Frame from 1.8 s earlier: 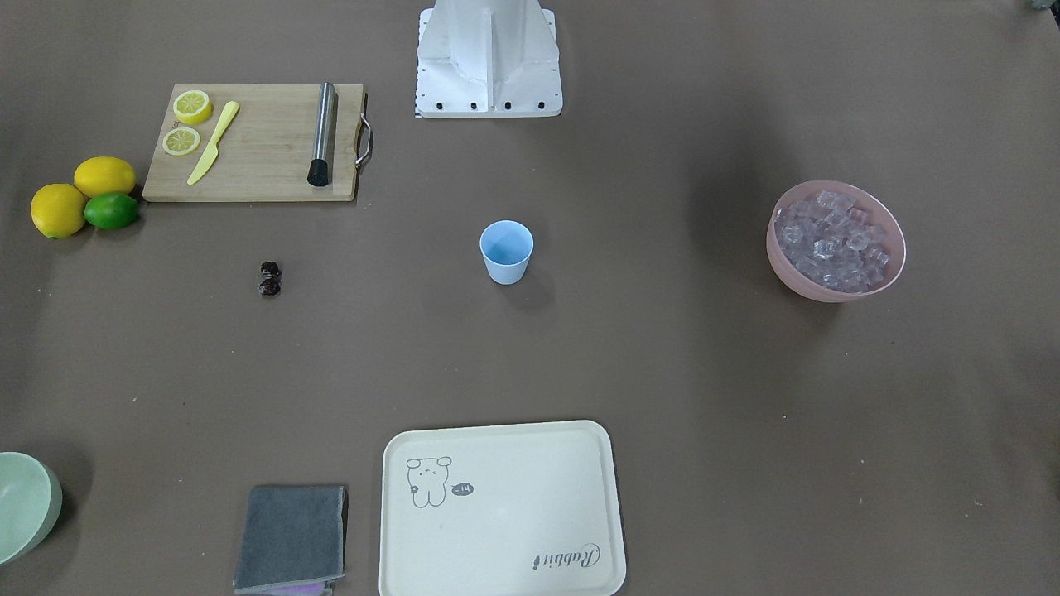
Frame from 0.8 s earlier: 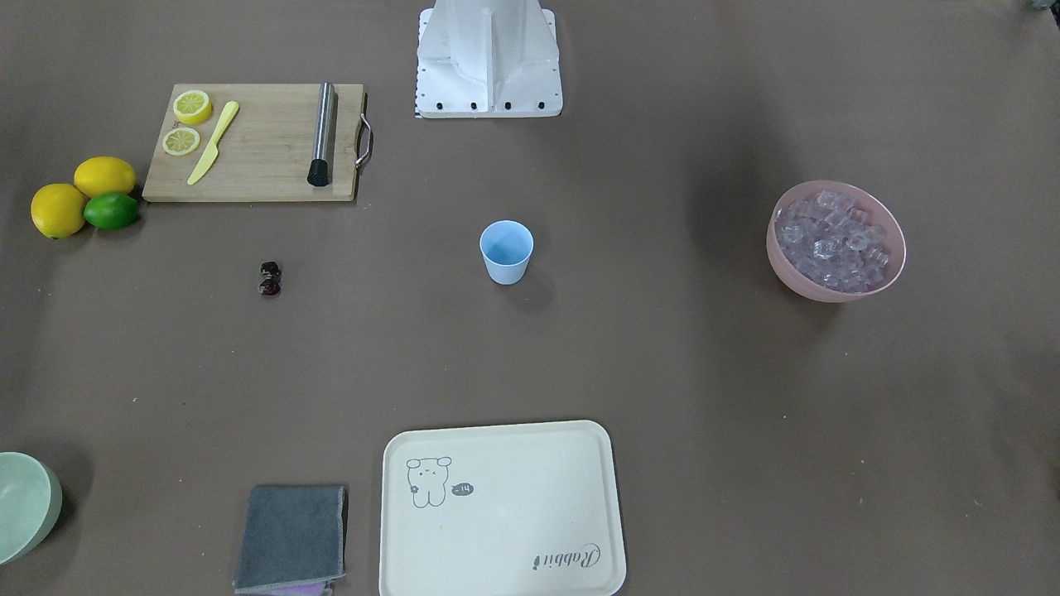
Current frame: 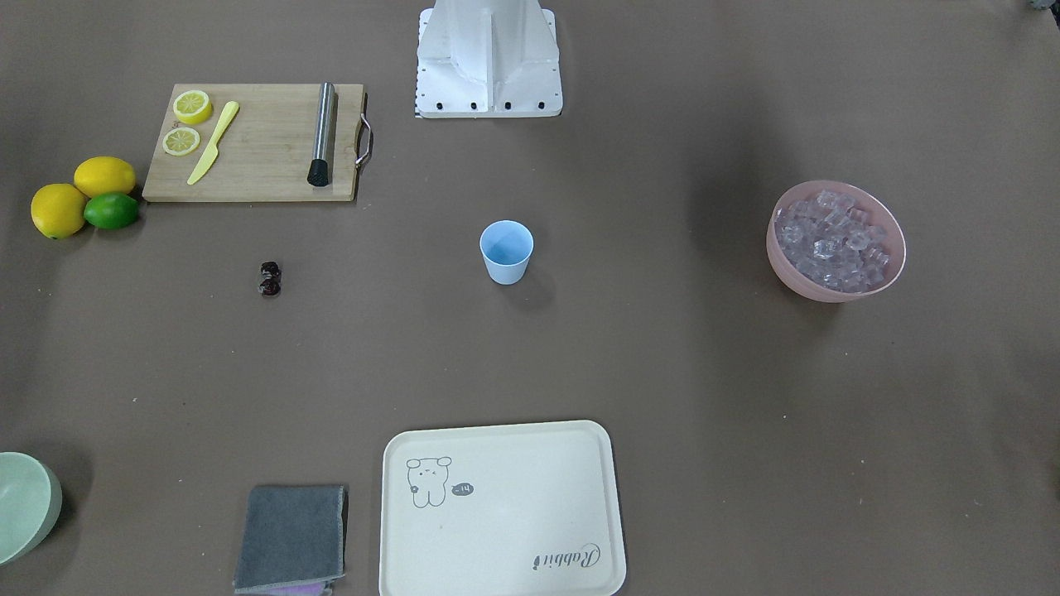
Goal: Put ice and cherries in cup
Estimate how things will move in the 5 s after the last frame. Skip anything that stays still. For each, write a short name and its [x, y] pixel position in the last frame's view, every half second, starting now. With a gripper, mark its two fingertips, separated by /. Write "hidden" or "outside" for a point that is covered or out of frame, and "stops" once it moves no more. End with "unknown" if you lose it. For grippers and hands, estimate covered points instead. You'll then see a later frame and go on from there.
robot's left gripper: outside outside outside outside outside outside outside/[1022, 220] [998, 241]/[931, 220] [882, 250]/[823, 229] [841, 251]/[801, 236] [847, 251]/[807, 237]

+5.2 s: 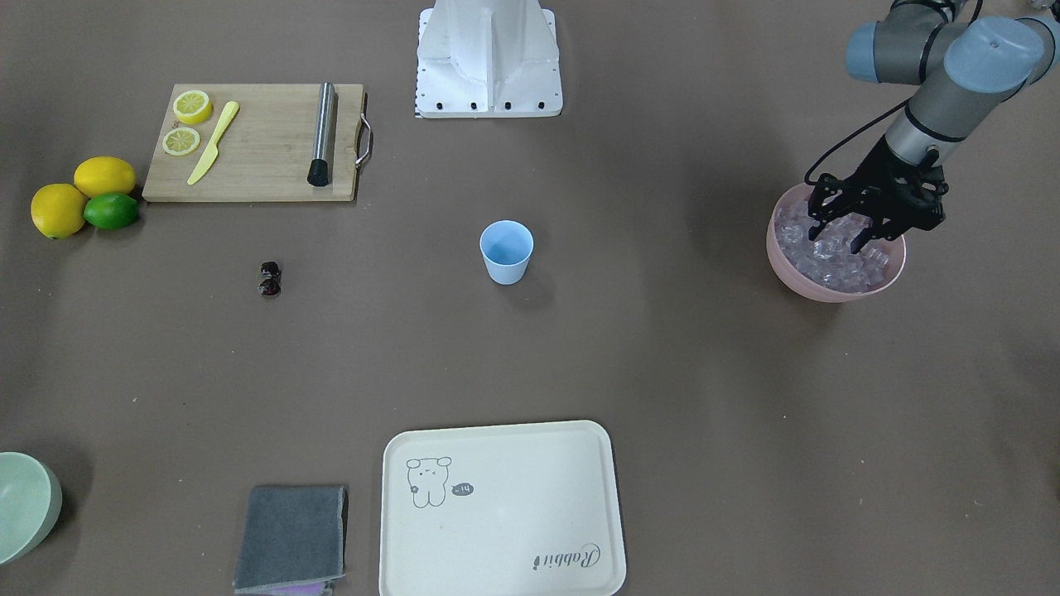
clear ice cube: [825, 248] [825, 248] [825, 248] [828, 247] [836, 244] [844, 240] [741, 236] [630, 232] [519, 228] [508, 249] [510, 257]
robot's left gripper: [851, 249]/[811, 236] [850, 253]/[819, 244] [844, 252]/[812, 242] [840, 250]/[810, 240] [828, 245]/[814, 241] [846, 240]/[831, 235] [770, 262]/[754, 255] [574, 246]/[560, 239] [510, 225]/[496, 219] [516, 231]/[499, 224] [585, 239]/[528, 219]

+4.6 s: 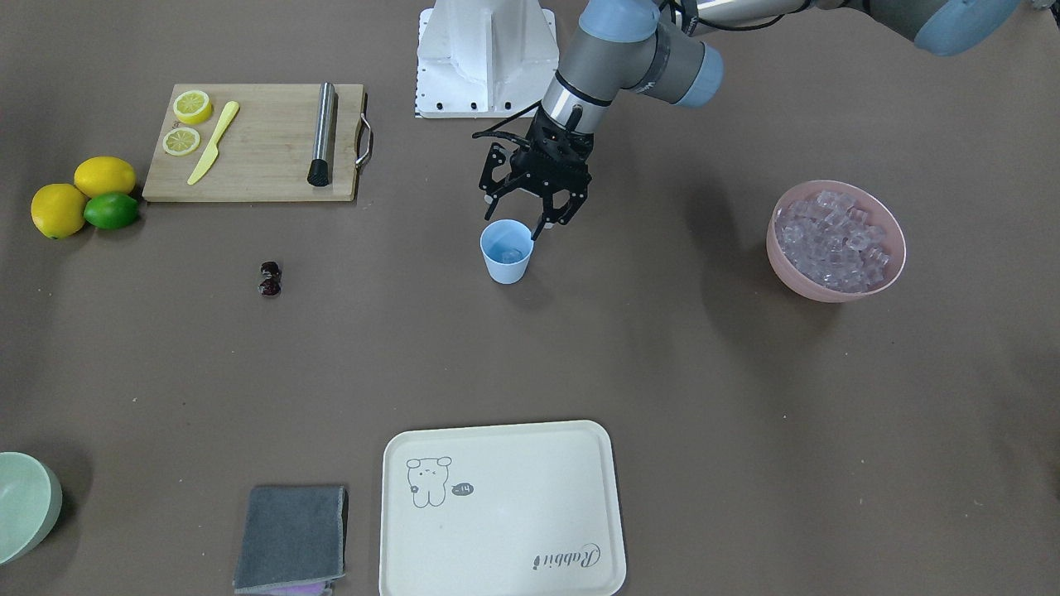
robot's left gripper: [530, 235]/[493, 219] [632, 237]/[573, 218] [824, 219]/[760, 202] [902, 210]/[841, 195] [901, 209]/[842, 195] [867, 209]/[811, 195] [864, 211]/[813, 197] [863, 212]/[817, 201] [863, 211]/[817, 199] [860, 209]/[817, 198] [853, 209]/[820, 200]

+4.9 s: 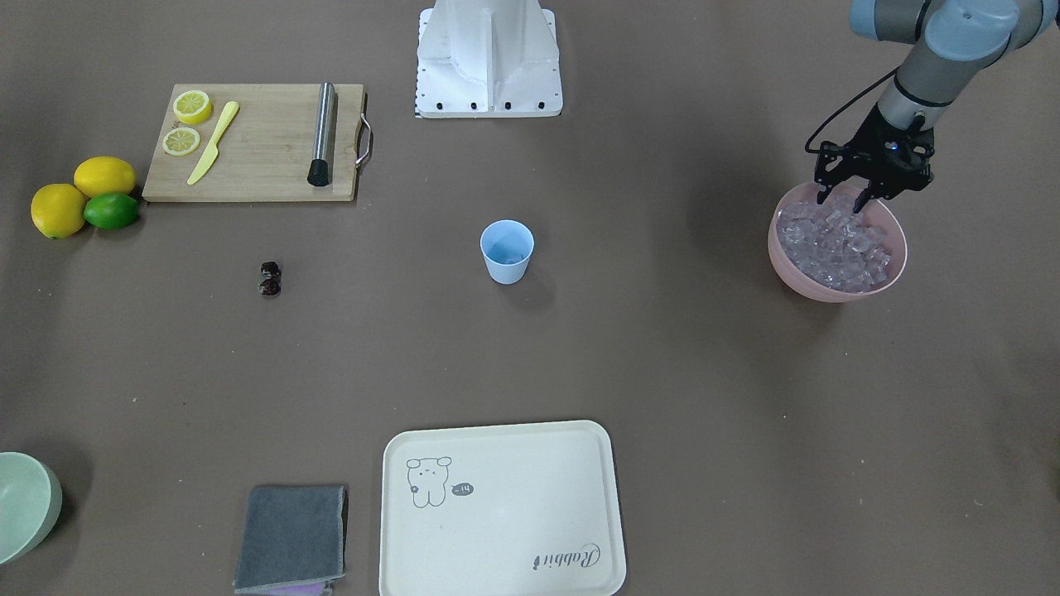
clear ice cube: [836, 207] [838, 212] [839, 217] [840, 221] [736, 223] [622, 225] [516, 228] [513, 236] [509, 245] [505, 253] [505, 253]
robot's left gripper: [855, 209]/[819, 200] [849, 208]/[819, 200] [859, 208]/[828, 200] [861, 225]/[828, 216] [717, 239]/[683, 228] [561, 221]/[528, 211] [533, 232]/[501, 223] [526, 227]/[494, 218] [536, 226]/[484, 212] [594, 251]/[533, 241] [725, 278]/[653, 269]
robot's right gripper: outside outside outside outside outside outside outside outside outside outside [4, 258]/outside

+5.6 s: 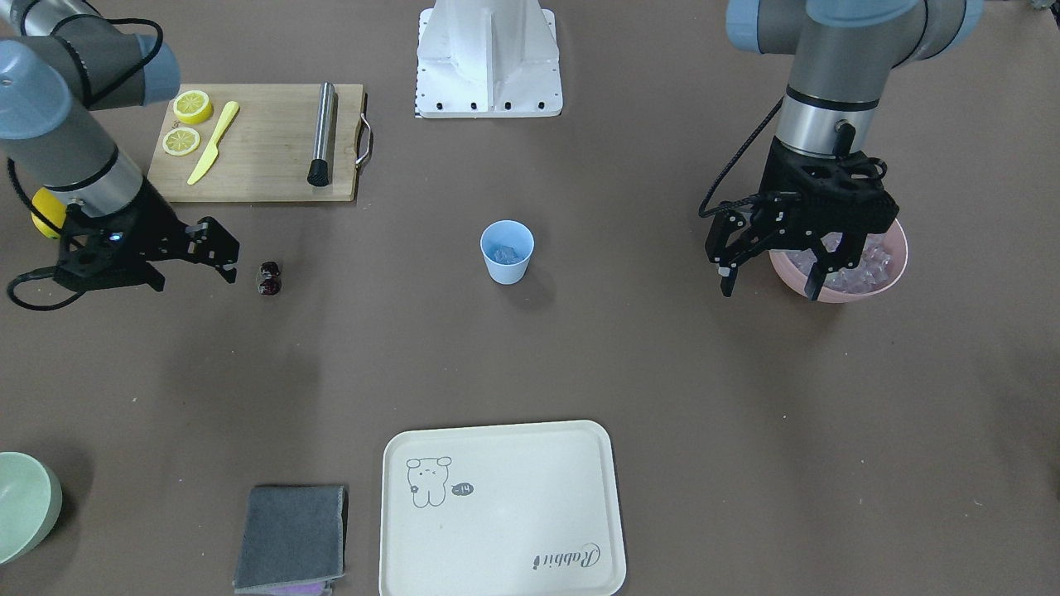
dark red cherries: [270, 278] [270, 278] [270, 278] [270, 278] [271, 278] [289, 274] [370, 253] [419, 247] [461, 245] [503, 242] [510, 250]
robot's left gripper: [805, 295]/[728, 291] [811, 297]/[734, 293] [808, 296]/[731, 292] [807, 296]/[730, 292] [806, 295]/[730, 291] [807, 294]/[731, 290] [809, 293]/[733, 290] [827, 294]/[753, 294] [847, 294]/[774, 296] stops
robot's right gripper: [238, 275]/[173, 283] [291, 264]/[230, 271] [296, 266]/[236, 272] [290, 272]/[245, 276] [280, 276]/[259, 277] [275, 271]/[273, 272] [353, 249]/[352, 249] [464, 217]/[463, 218] [505, 218]/[504, 218] [516, 231]/[514, 232] [519, 224]/[490, 234]

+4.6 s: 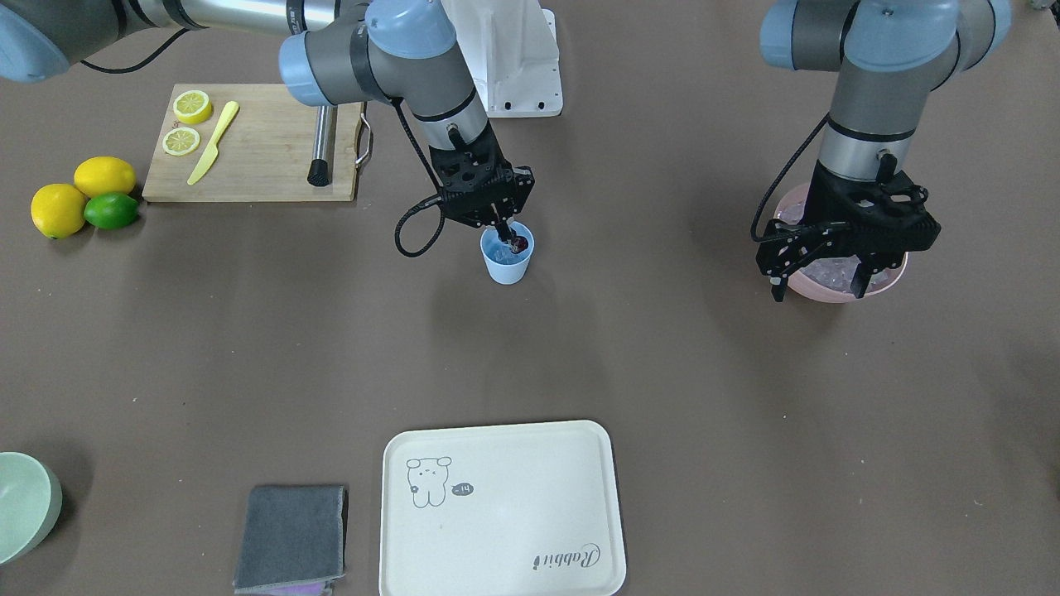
robot's left gripper: [853, 293]/[780, 296] [865, 293]/[792, 295] [1042, 270]/[960, 265] outside outside outside stops
robot's right gripper: [514, 233]/[513, 234] [511, 218]/[471, 231] [358, 215]/[283, 225] [38, 239]/outside outside outside outside stops

